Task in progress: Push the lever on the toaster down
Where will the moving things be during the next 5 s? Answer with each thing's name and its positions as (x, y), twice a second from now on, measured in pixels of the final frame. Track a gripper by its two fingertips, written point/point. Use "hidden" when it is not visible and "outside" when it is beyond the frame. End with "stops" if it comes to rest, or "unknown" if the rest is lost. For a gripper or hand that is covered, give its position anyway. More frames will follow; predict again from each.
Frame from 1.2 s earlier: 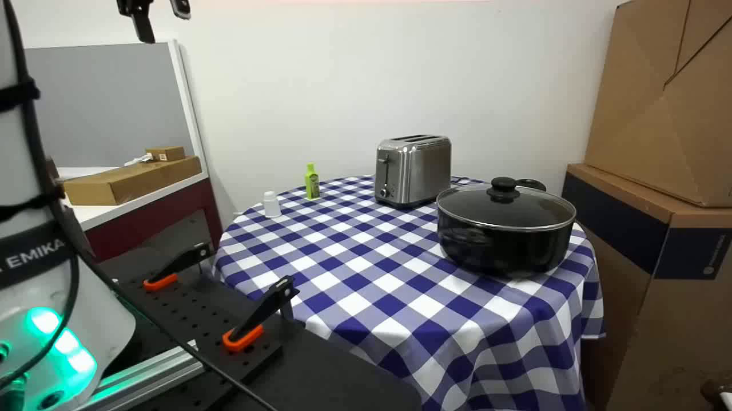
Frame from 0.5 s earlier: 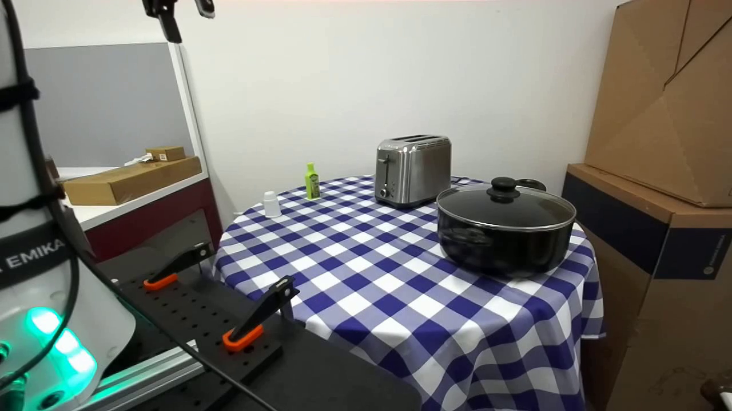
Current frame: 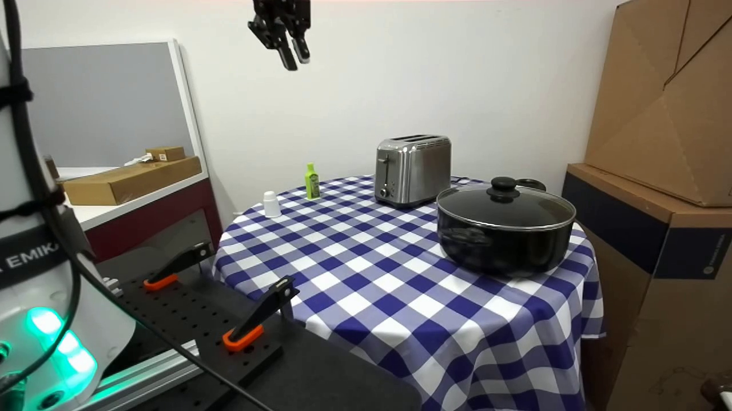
black toaster lever: (383, 160) (383, 160) (383, 160) (383, 160) (383, 161) (384, 174) (384, 182) stops
gripper: (309, 62)/(298, 70) (360, 100)/(360, 101) (380, 131)/(380, 131) (381, 143)/(381, 143) (384, 154)/(384, 154) (382, 167)/(382, 167) (389, 181)/(388, 181) (389, 182)/(388, 182) (387, 172)/(387, 172) (361, 146)/(361, 146) (315, 118)/(302, 121)

